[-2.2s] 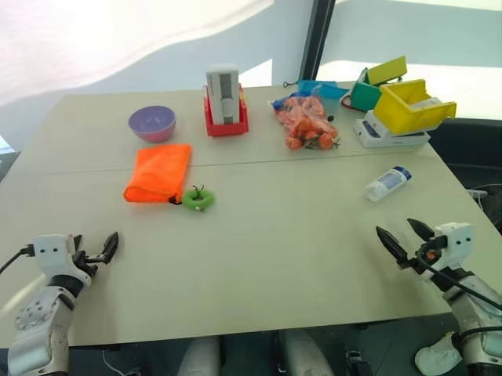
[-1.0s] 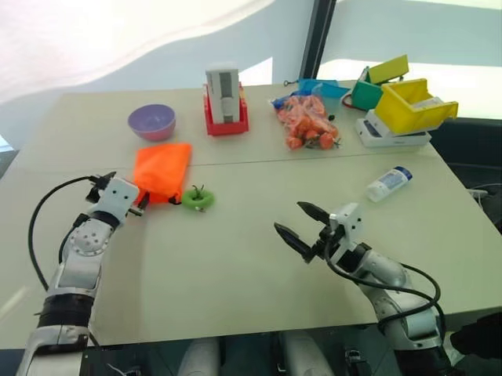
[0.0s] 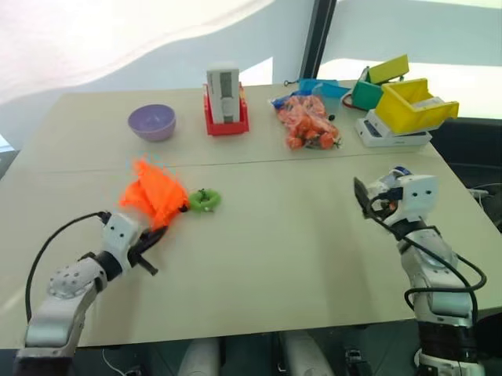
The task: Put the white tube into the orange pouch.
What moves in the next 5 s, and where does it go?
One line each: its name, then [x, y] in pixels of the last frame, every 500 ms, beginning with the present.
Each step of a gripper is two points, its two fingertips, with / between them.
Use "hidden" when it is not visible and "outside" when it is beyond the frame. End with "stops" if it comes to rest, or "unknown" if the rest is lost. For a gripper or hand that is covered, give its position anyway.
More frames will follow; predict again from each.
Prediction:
orange drawstring pouch: [155, 196] [153, 211] [154, 211] [150, 213] [148, 210] [147, 215] [147, 222] [148, 224] [150, 222] [150, 226] [146, 229]
white tube with blue cap: [388, 183] [386, 182] [386, 182] [380, 177] [269, 212] [225, 222] [204, 222] [204, 225] [217, 232] [204, 233] [216, 235]
green drawstring ring: [205, 201] [206, 203] [206, 202] [203, 203] [202, 203] [202, 204] [203, 205] [203, 206] [202, 207] stops
left gripper: [167, 226]/[155, 219] [182, 236]/[178, 235] [185, 234]/[182, 234] [186, 234]/[182, 234] [177, 225]/[173, 224] [179, 232]/[175, 231] [185, 244]/[181, 243] [184, 247]/[181, 246] [182, 241]/[179, 240] [186, 247]/[183, 245] [165, 256]/[162, 255]
right gripper: [355, 177]/[385, 174] [362, 180]/[393, 188] [365, 185]/[387, 194] [368, 184]/[386, 189] [276, 226]/[286, 212] [236, 237]/[244, 218] [216, 237]/[224, 217] [216, 240]/[224, 220] [229, 246]/[235, 226] [217, 246]/[224, 225] [228, 249]/[235, 228]

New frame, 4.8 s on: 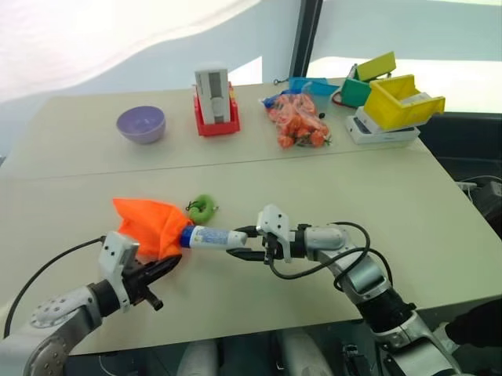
orange drawstring pouch: [151, 228] [142, 228] [140, 225] [142, 223] [145, 222] [147, 223] [149, 224] [148, 229] [146, 233] [151, 231] [154, 231]
white tube with blue cap: [213, 237] [212, 235] [199, 238] [190, 245] [188, 243] hidden hidden hidden [152, 235] [156, 234] [158, 235]
green drawstring ring: [202, 209] [199, 213] [198, 215] [198, 216] [198, 216] hidden hidden hidden [199, 224] [205, 219] [248, 196]
left gripper: [182, 255]/[179, 254] [152, 249]/[149, 248] [146, 233]/[143, 232] [154, 227]/[151, 226] [168, 233]/[164, 231] [173, 240]/[169, 238] [176, 247]/[172, 244] [168, 253]/[164, 251] [148, 253]/[143, 251] [152, 243]/[139, 237] [168, 208]/[157, 200]
right gripper: [226, 251]/[233, 230] [224, 249]/[231, 228] [213, 252]/[219, 231] [204, 258]/[210, 235] [202, 256]/[208, 234] [187, 248]/[192, 228] [164, 240]/[168, 222] [173, 240]/[177, 215] [196, 248]/[201, 211] [203, 230]/[203, 220] [242, 205]/[245, 200]

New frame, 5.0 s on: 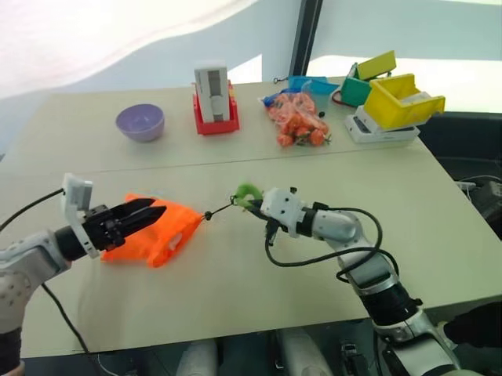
green drawstring ring: [249, 197] [246, 195] [245, 193] [243, 194] [242, 196] [244, 198] [244, 198] [243, 198] [248, 196] [267, 193] [267, 209]
left gripper: [166, 207]/[155, 200] [195, 220]/[188, 200] [214, 231]/[212, 205] [214, 230]/[213, 212] [212, 230]/[213, 216] [213, 233]/[210, 215] [219, 228]/[213, 209] [220, 224]/[216, 212] [216, 225]/[213, 217] [194, 236]/[189, 226] [181, 227]/[163, 208]
right gripper: [242, 205]/[246, 200] [241, 204]/[244, 198] [240, 204]/[243, 197] [239, 205]/[242, 198] [237, 207]/[240, 201] [239, 209]/[242, 203] [239, 209]/[242, 203] [239, 209]/[242, 202] [244, 206]/[247, 199] [264, 196]/[268, 187] [271, 214]/[283, 188]

